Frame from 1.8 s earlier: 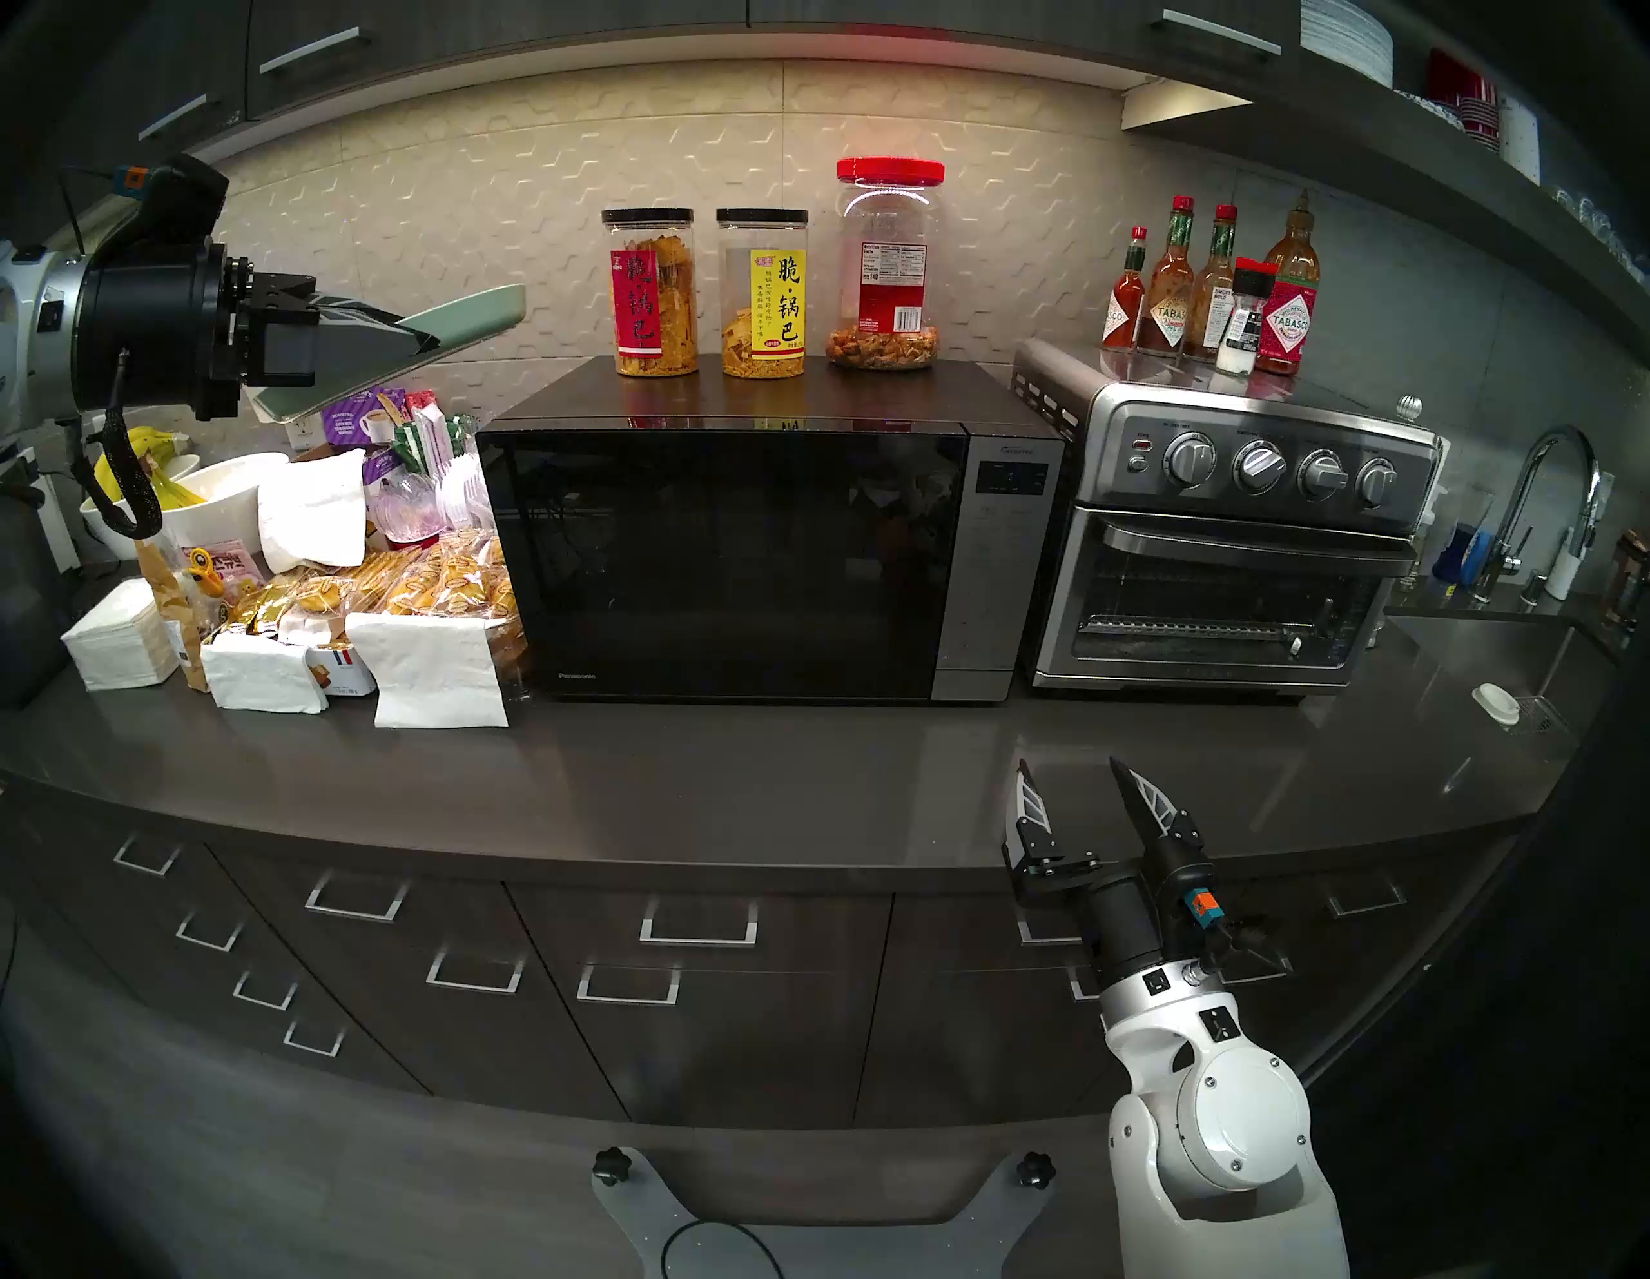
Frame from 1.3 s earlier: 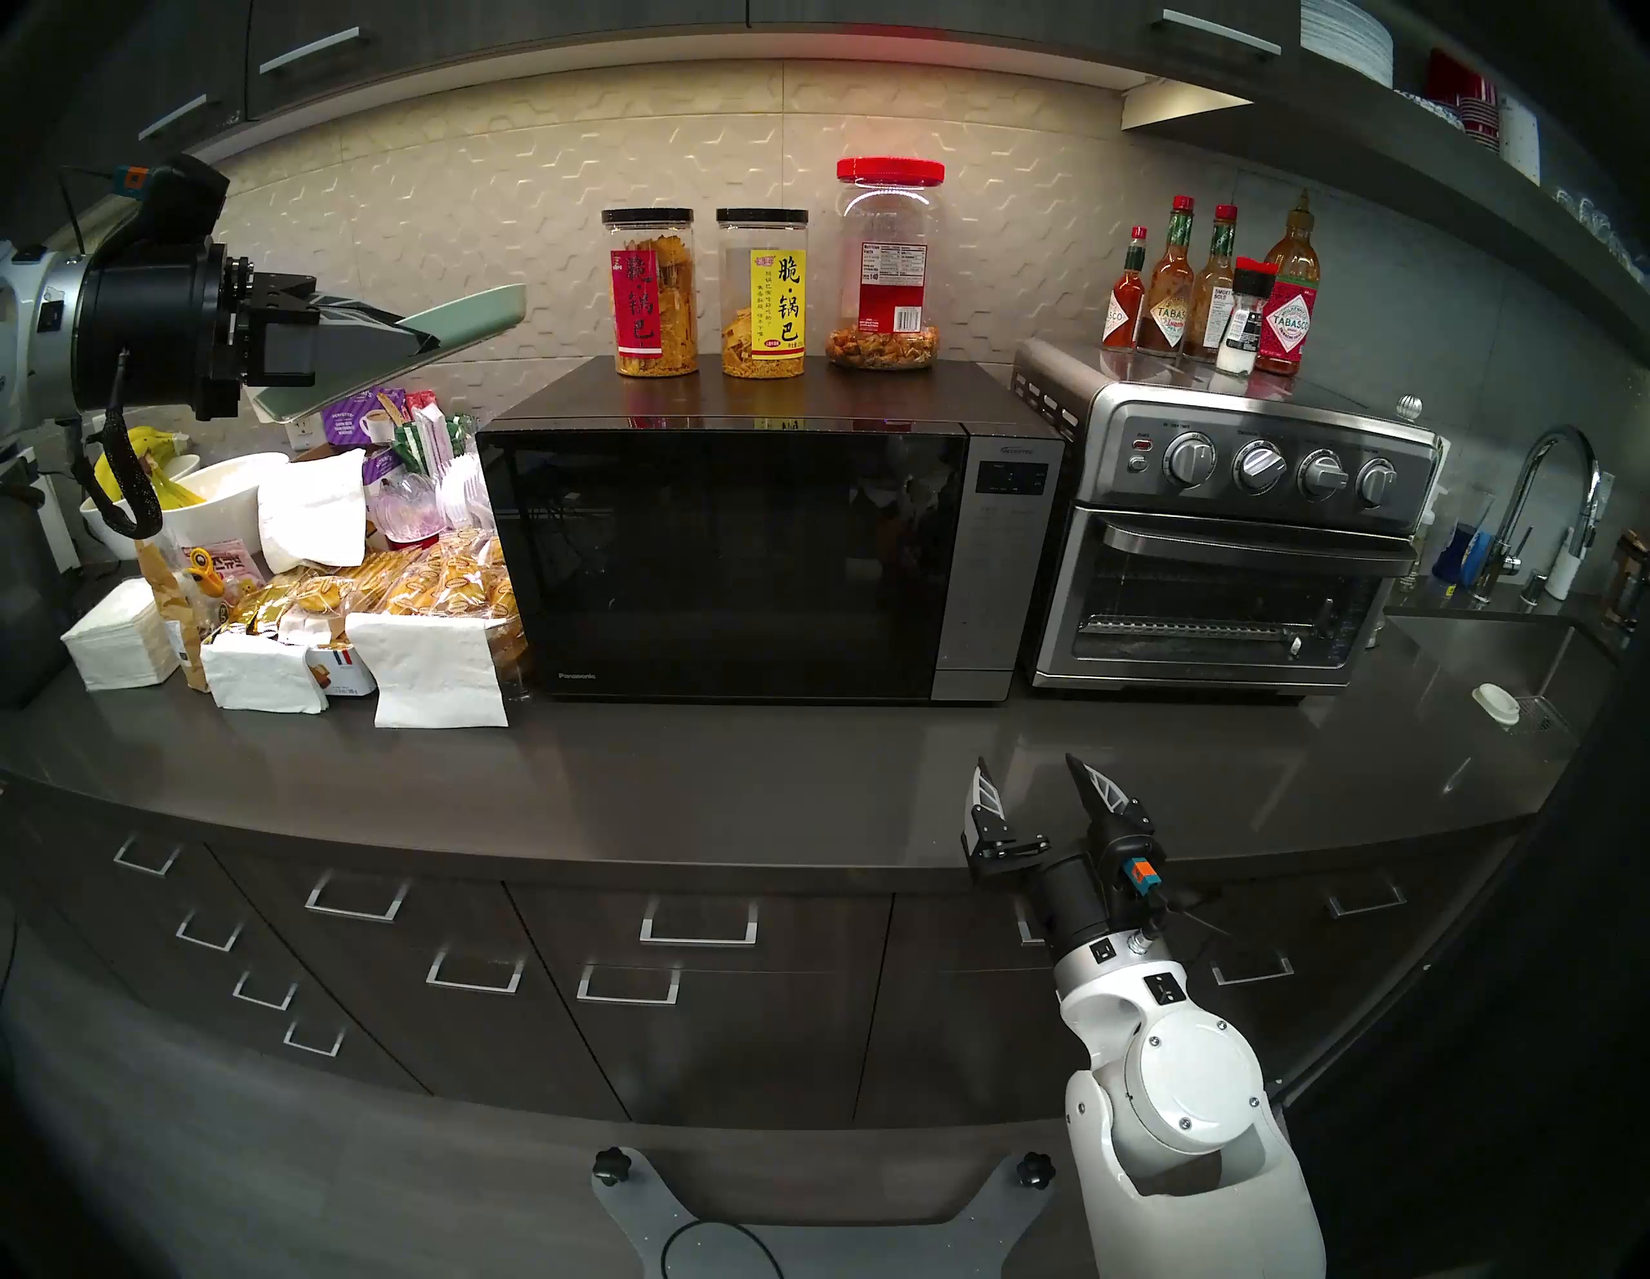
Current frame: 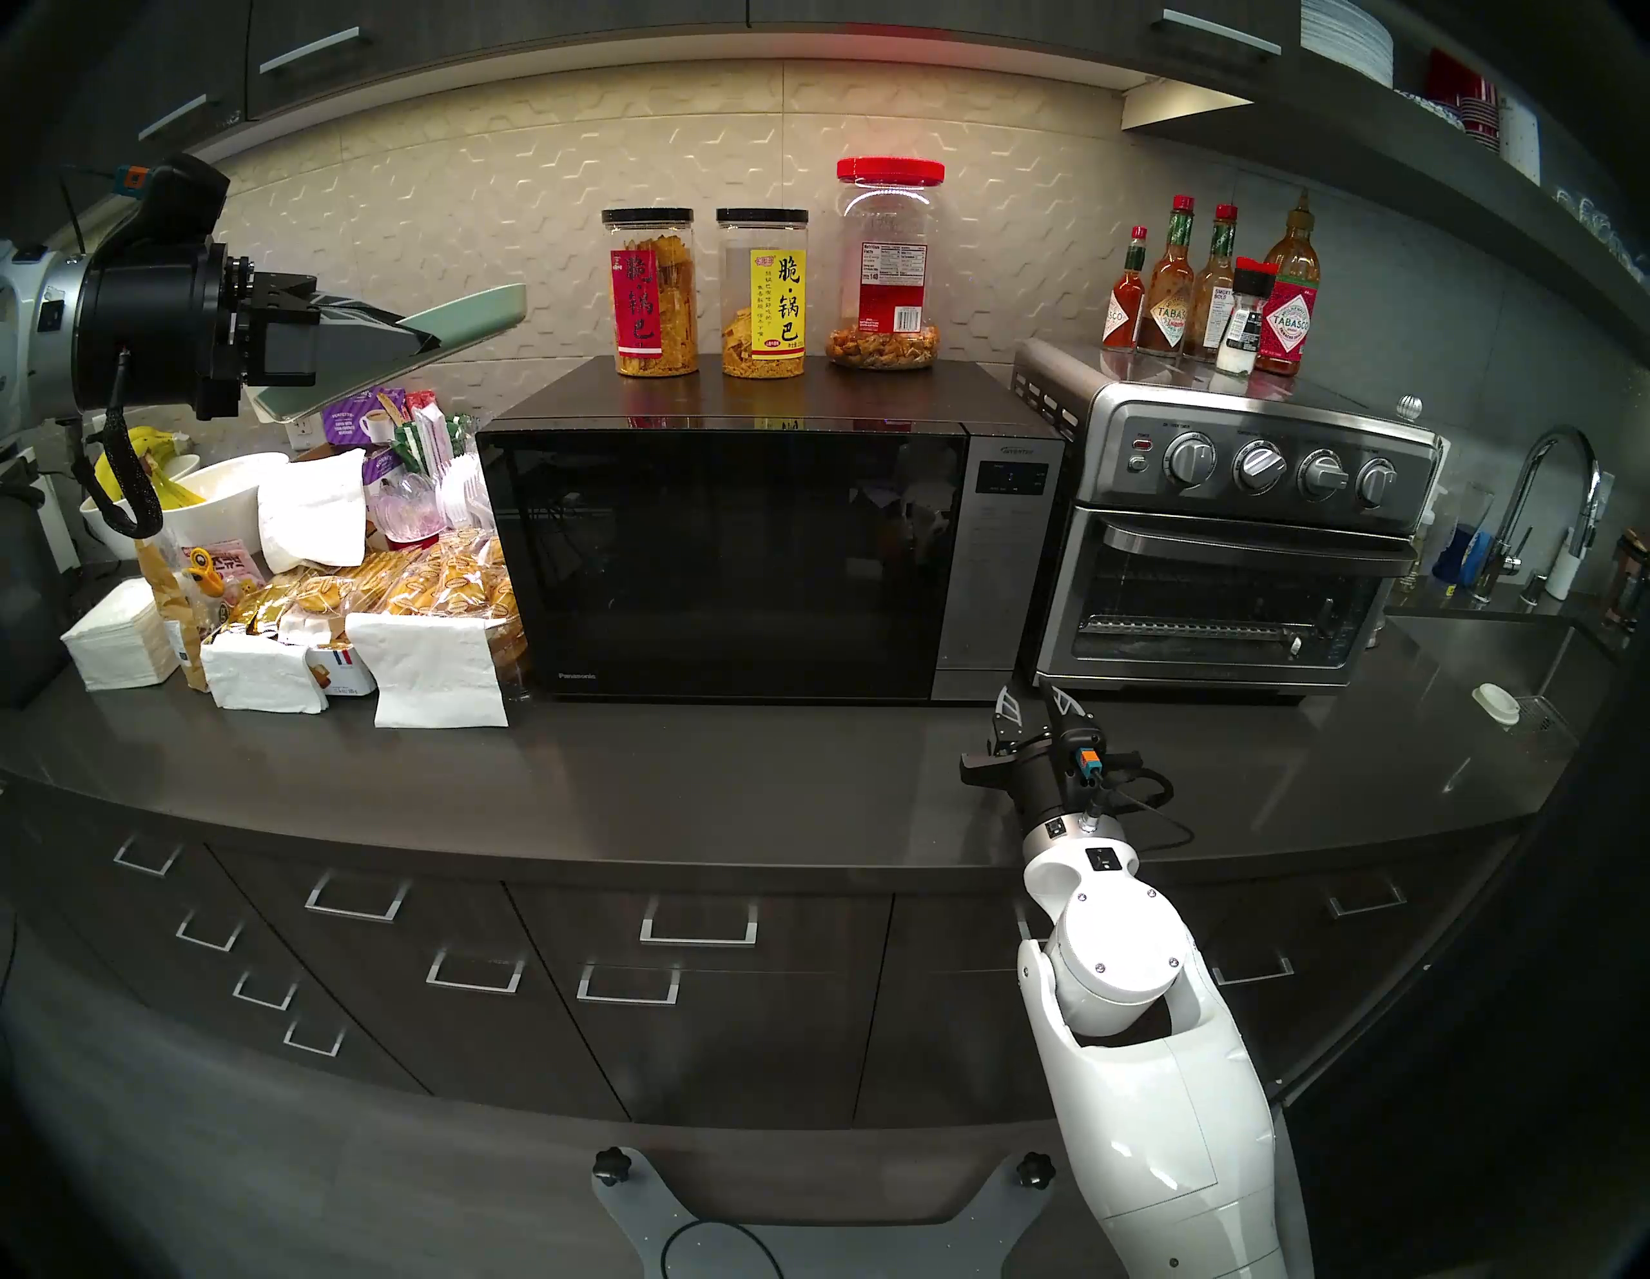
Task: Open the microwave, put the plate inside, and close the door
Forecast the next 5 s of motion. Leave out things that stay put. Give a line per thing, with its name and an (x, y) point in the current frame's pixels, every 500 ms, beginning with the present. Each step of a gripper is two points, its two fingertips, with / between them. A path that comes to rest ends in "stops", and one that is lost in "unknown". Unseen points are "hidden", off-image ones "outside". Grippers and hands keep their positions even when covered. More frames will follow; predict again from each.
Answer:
robot's right gripper: (1052, 689)/(991, 689) (1041, 687)/(1015, 689) (1012, 695)/(1009, 695) (1009, 690)/(1006, 691) (1013, 682)/(1010, 682) (1021, 677)/(1019, 677) (1003, 682)/(1000, 683) (999, 694)/(997, 695) (984, 692)/(982, 692) stops

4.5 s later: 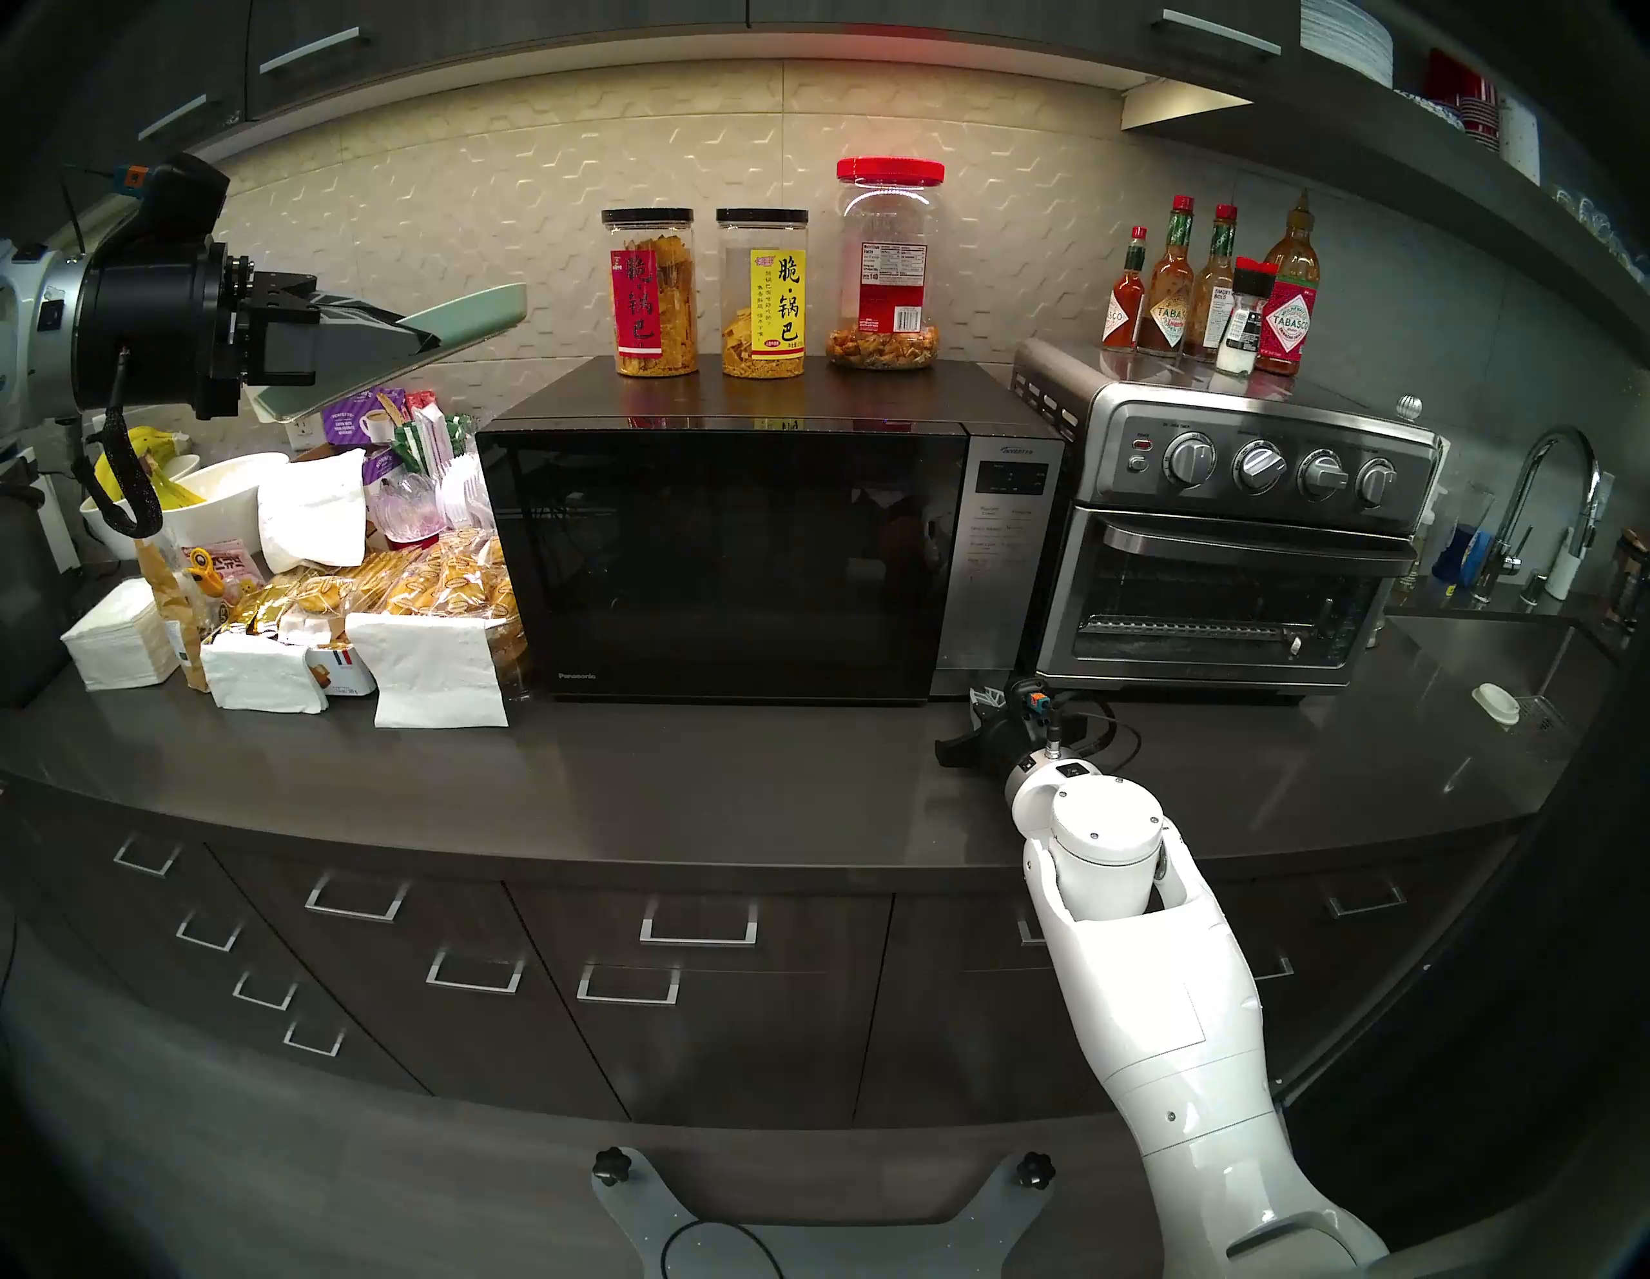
black microwave door: (725, 565) (717, 593) (708, 619) (702, 632) stops
robot's right gripper: (976, 692)/(974, 693) (972, 690)/(970, 691) (971, 688)/(969, 688) (1017, 680)/(1015, 680) (1023, 696)/(1020, 696) (994, 706)/(992, 706) (963, 704)/(960, 705) (961, 698)/(959, 699) (939, 710)/(936, 711) (911, 730)/(909, 731) (902, 747)/(899, 748)

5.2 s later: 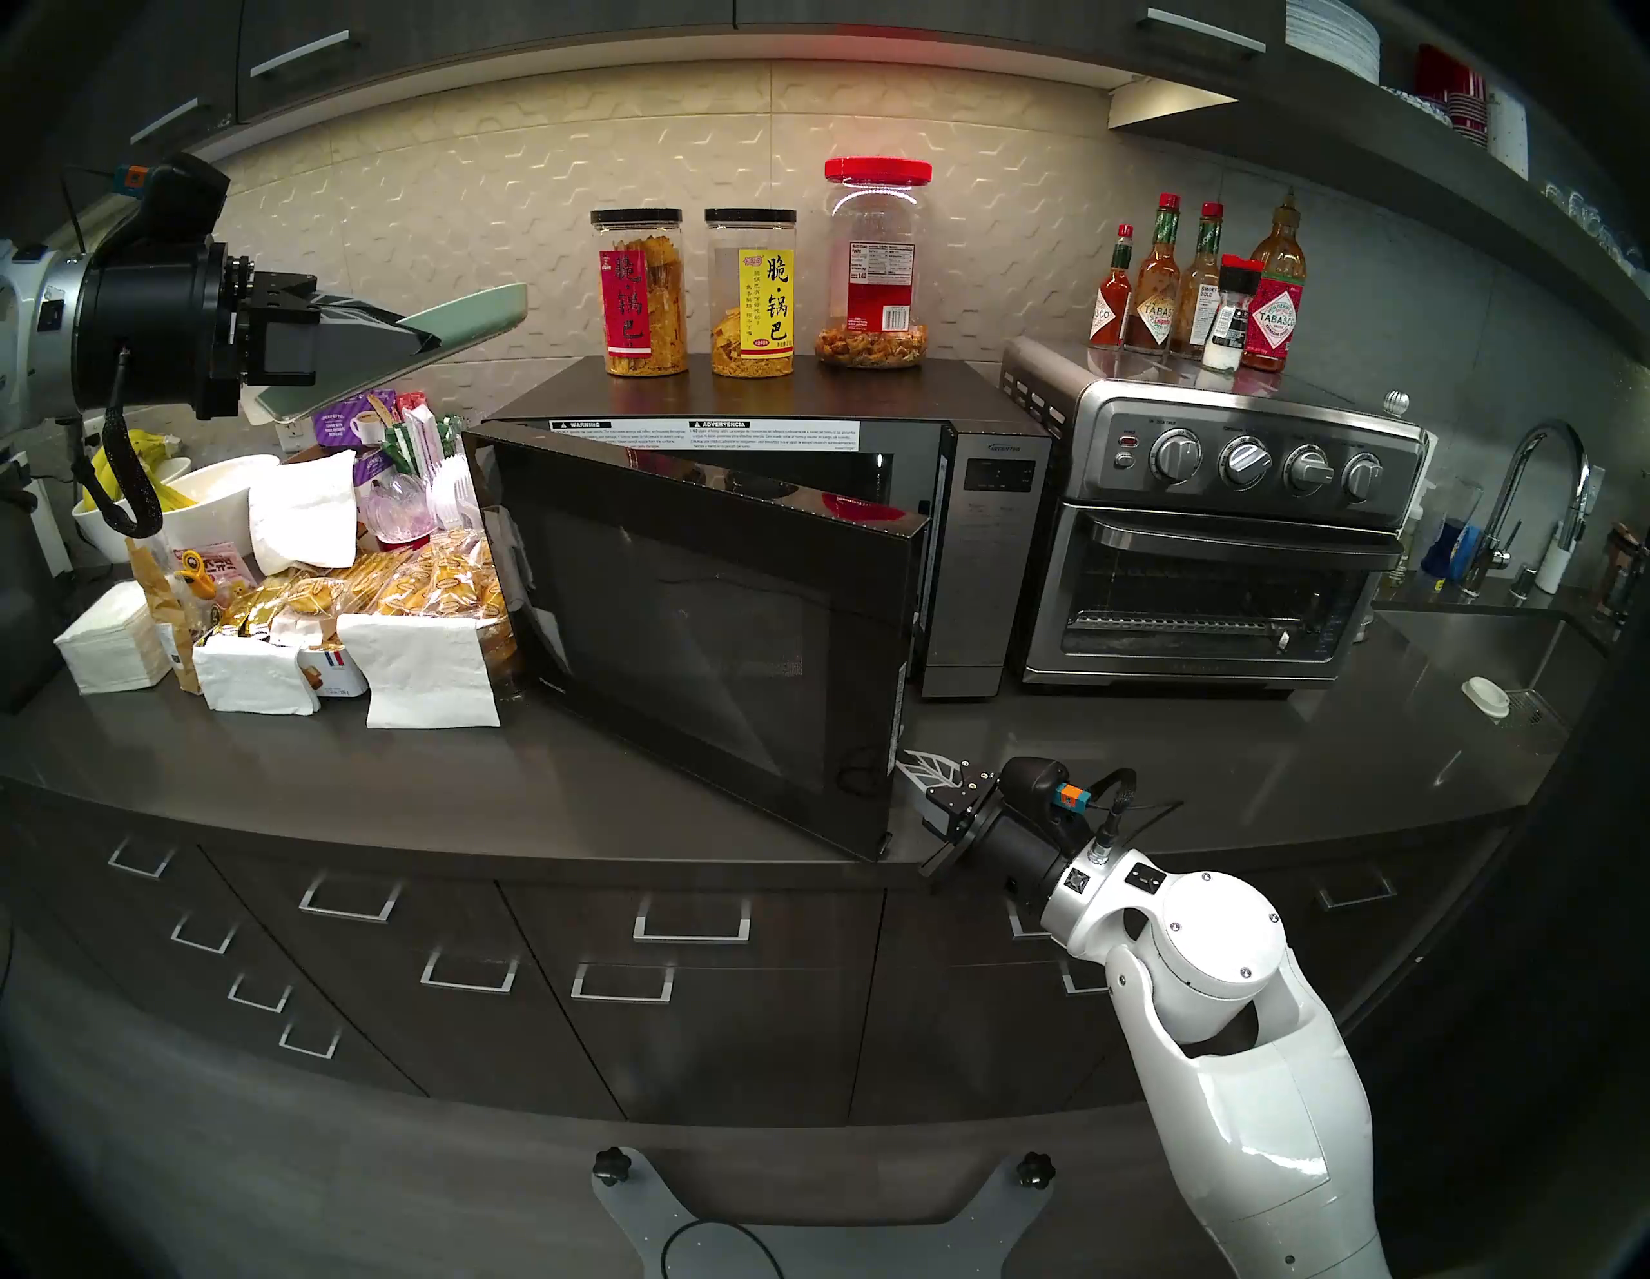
black microwave door: (701, 634) (688, 650) (651, 676) (620, 697) (614, 699) (643, 688) (658, 677) stops
robot's right gripper: (894, 756)/(892, 758) (853, 786)/(850, 788) (786, 850)/(784, 853) (760, 914)/(757, 916) (735, 934)/(733, 937) (792, 888)/(789, 890) (845, 837)/(843, 839) (871, 825)/(869, 827) (889, 802)/(887, 803) (846, 762)/(844, 764) (794, 750)/(792, 752)

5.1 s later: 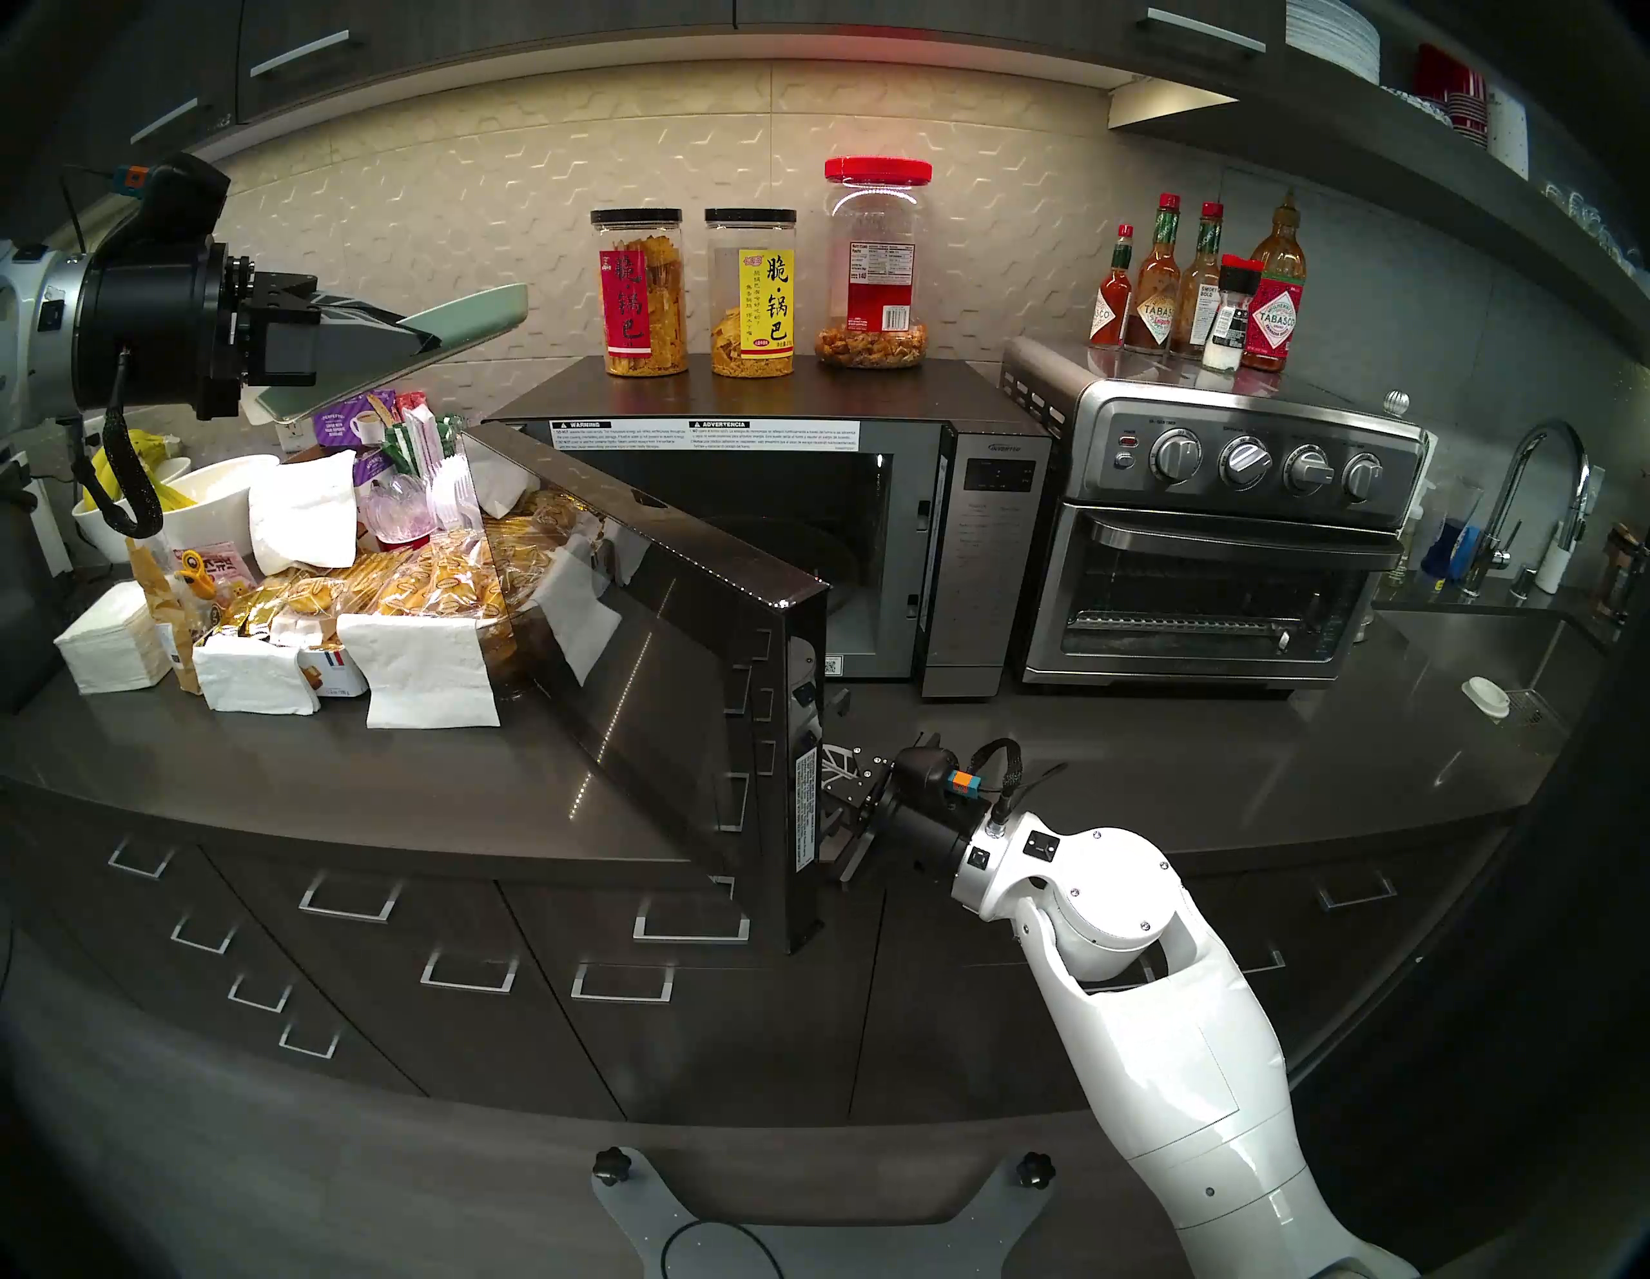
black microwave door: (663, 673) (656, 678) (610, 696) (437, 730) (371, 736) (375, 736) (359, 735) (343, 733) stops
robot's right gripper: (786, 753)/(784, 755) (751, 788)/(750, 790) (704, 830)/(702, 833) (694, 814)/(641, 898) (710, 797)/(653, 879) (731, 799)/(708, 828) (745, 797)/(723, 827) (797, 765)/(773, 794) (923, 714)/(869, 764) (994, 722)/(944, 769) (1034, 712)/(985, 761)

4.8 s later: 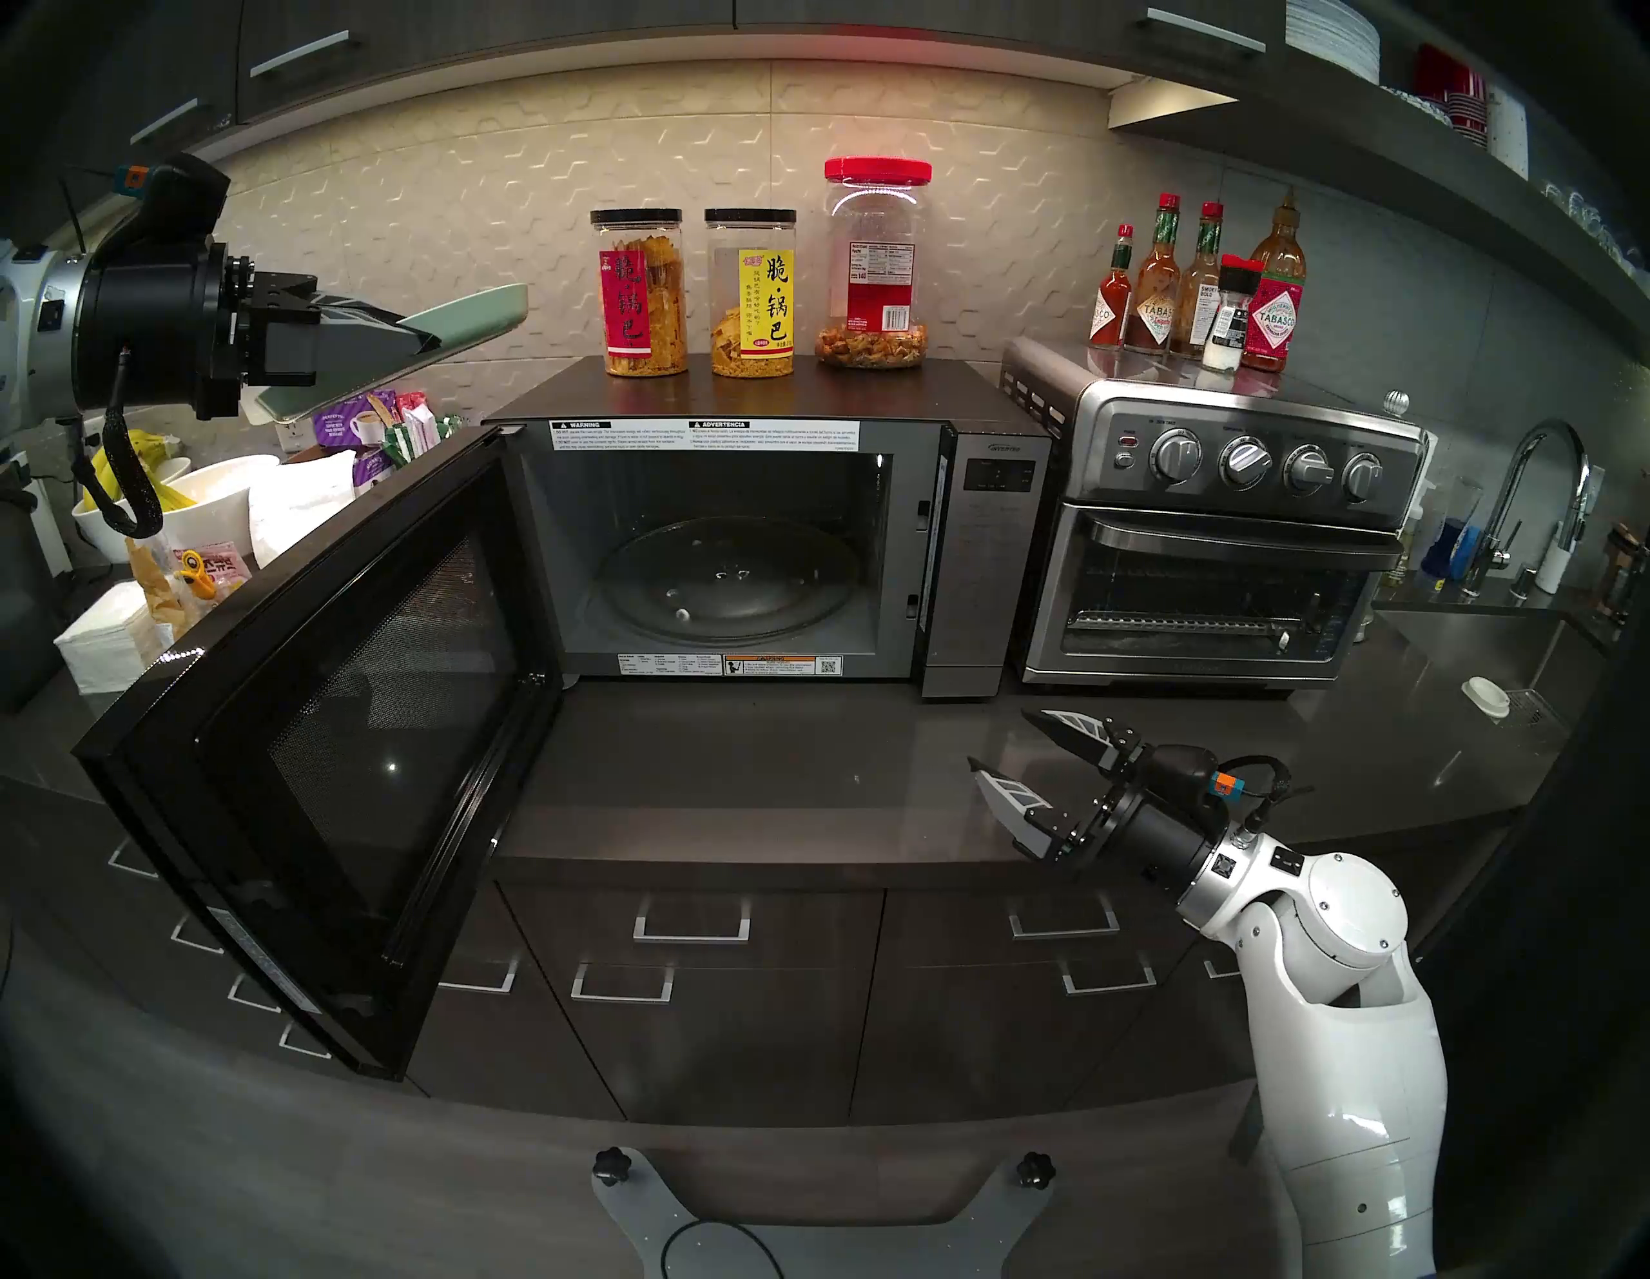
robot's right gripper: (1025, 719)/(976, 768) (1043, 692)/(995, 741) (1042, 668)/(994, 717) (1035, 654)/(985, 701) stops

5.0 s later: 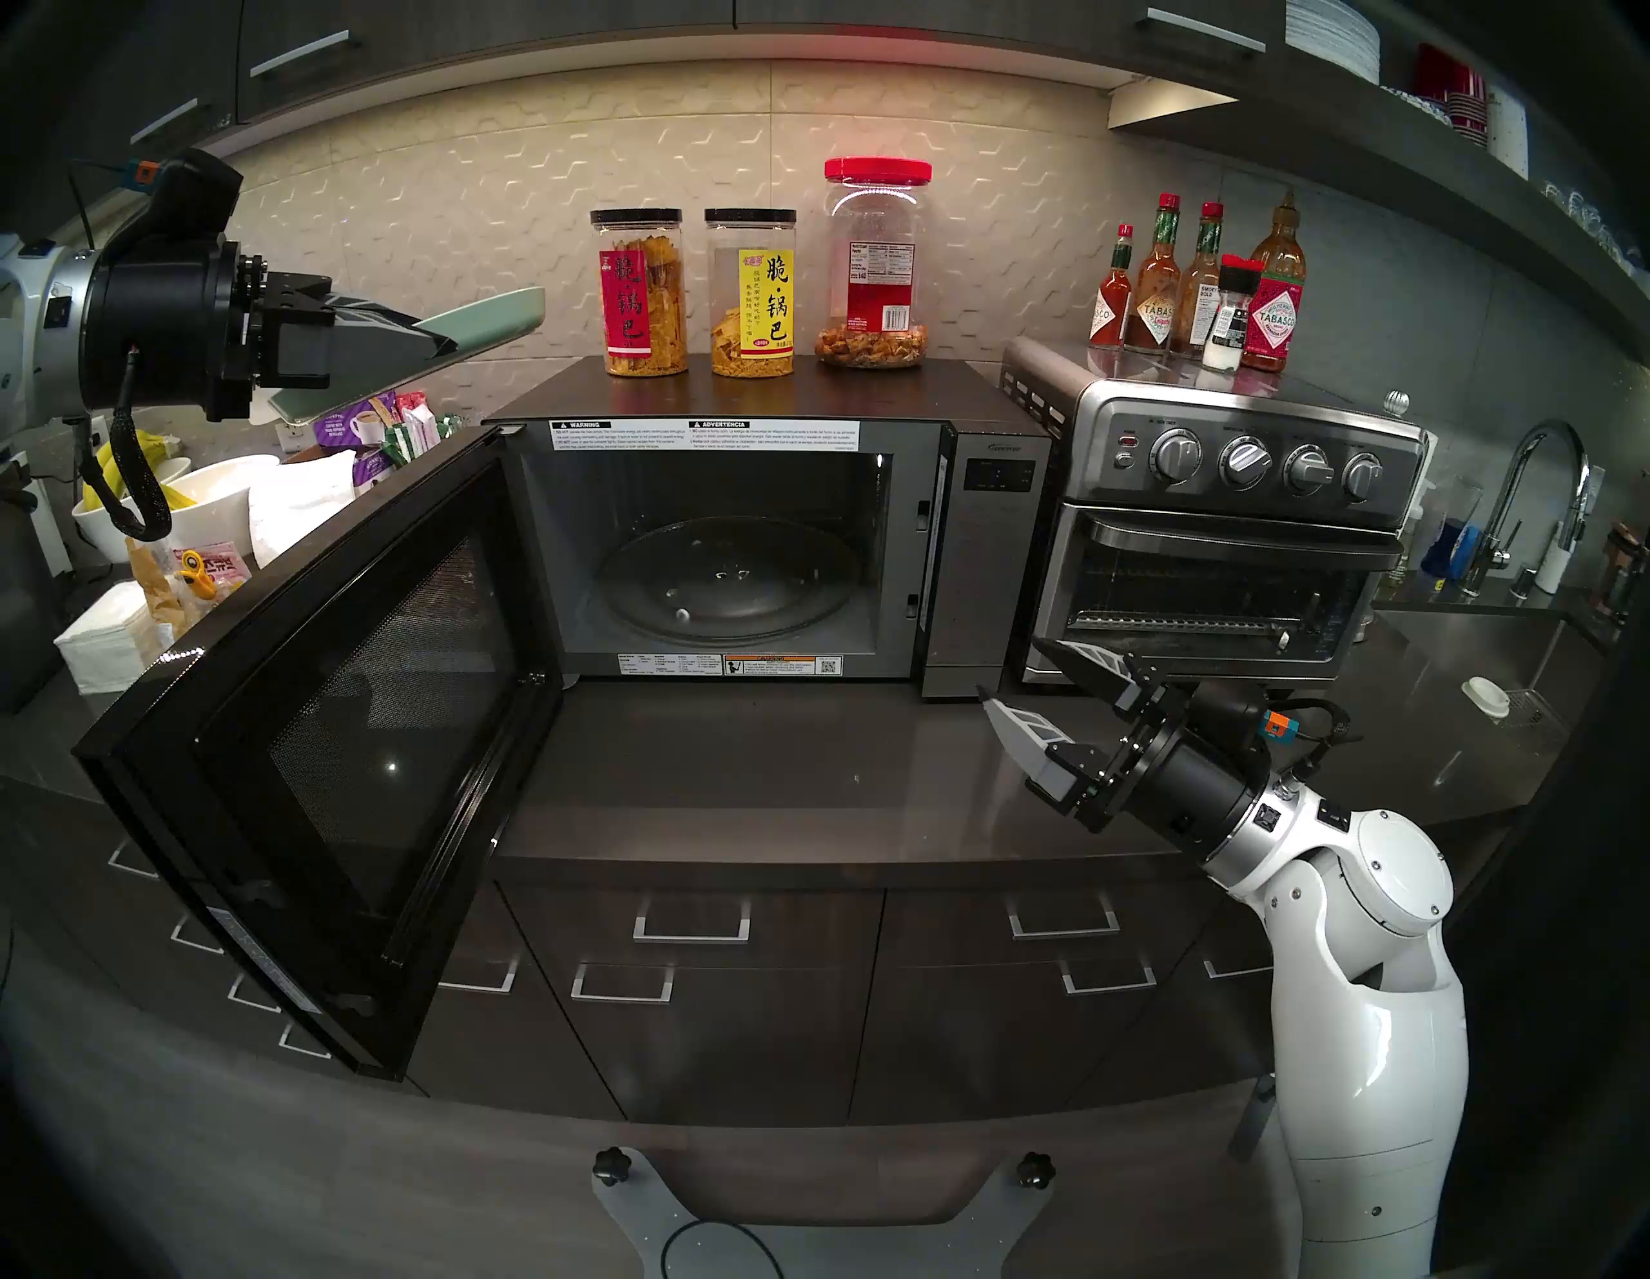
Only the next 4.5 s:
pale green plate: (407, 353) (466, 359) (523, 364) (580, 383) (630, 431) (683, 471) (714, 486) (723, 489) stops
robot's left gripper: (443, 344)/(444, 346) (511, 357)/(512, 359) (562, 347)/(563, 349) (632, 378)/(633, 380) (672, 438)/(673, 441) (735, 486)/(737, 489) (769, 485)/(770, 488) (767, 488)/(768, 490) (765, 475)/(766, 477) (771, 503)/(772, 506)

